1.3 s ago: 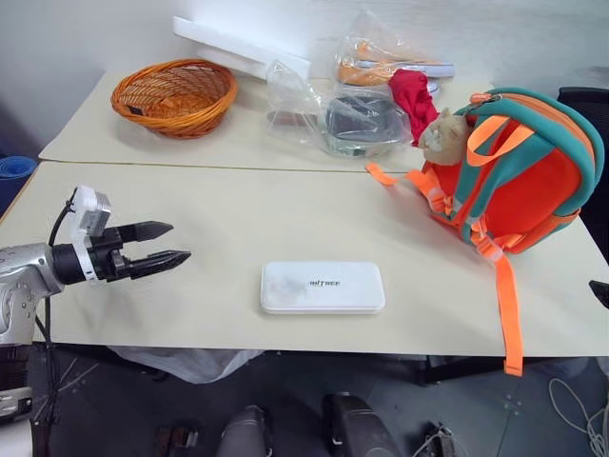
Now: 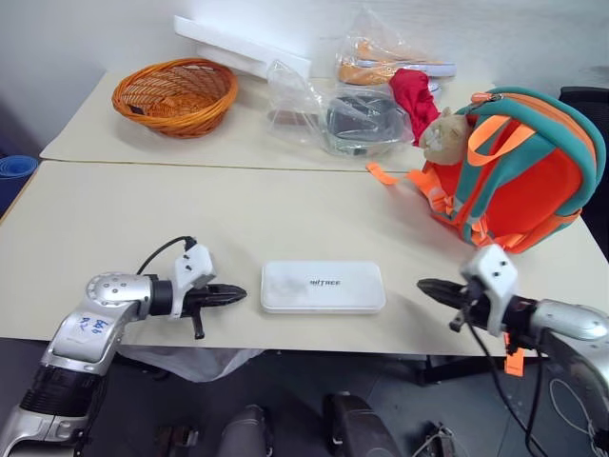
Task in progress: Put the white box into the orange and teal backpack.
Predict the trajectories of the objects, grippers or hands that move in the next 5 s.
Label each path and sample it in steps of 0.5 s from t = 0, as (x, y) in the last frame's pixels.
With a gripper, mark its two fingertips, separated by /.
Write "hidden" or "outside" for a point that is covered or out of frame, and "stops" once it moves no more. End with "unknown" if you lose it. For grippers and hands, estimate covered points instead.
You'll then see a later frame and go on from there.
white box: (323, 287) (325, 285) (323, 282) (324, 279) (315, 266) (296, 223) (278, 139) (307, 104) (346, 168) hidden hidden
orange and teal backpack: (515, 170) (522, 175) (527, 179) (531, 182) (517, 175) (512, 165) (507, 171) (481, 211) (470, 230) (470, 222) (471, 218)
beige plush zipper charm: (445, 138) (453, 142) (458, 146) (462, 149) (449, 144) (443, 133) (430, 144) (405, 201) (406, 228) (402, 213) (405, 202)
left gripper: (246, 292)/(245, 295) (272, 288)/(269, 291) (293, 284)/(289, 289) (317, 281)/(311, 287) (304, 271)/(299, 277) (283, 234)/(279, 241) (263, 159)/(259, 169) (285, 132)/(279, 143) (320, 190)/(320, 183) (378, 199)/(382, 177) (419, 204)/(415, 167)
right gripper: (417, 283)/(419, 286) (401, 287)/(402, 290) (387, 286)/(389, 290) (377, 286)/(379, 289) (421, 229)/(424, 236) (445, 185)/(451, 191) (427, 191)/(438, 192) (431, 253)/(439, 248) (446, 276)/(453, 271) (427, 266)/(435, 262) (418, 259)/(425, 255)

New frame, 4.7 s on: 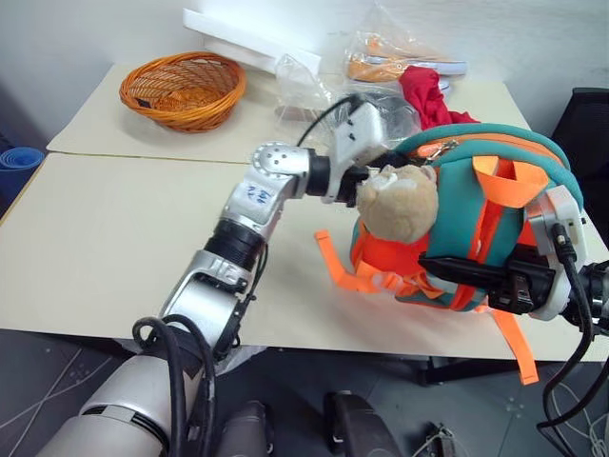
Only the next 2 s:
beige plush zipper charm: (398, 203) (409, 201) (381, 200) (327, 225) (343, 254)
left gripper: (411, 187)/(415, 162) (424, 215)/(415, 171) (382, 206)/(374, 177) (307, 223)/(307, 202) (311, 254)/(310, 226)
right gripper: (418, 261)/(425, 257) (418, 258)/(425, 254) (428, 259)/(435, 255) (465, 268)/(474, 264) (486, 274)/(497, 271)

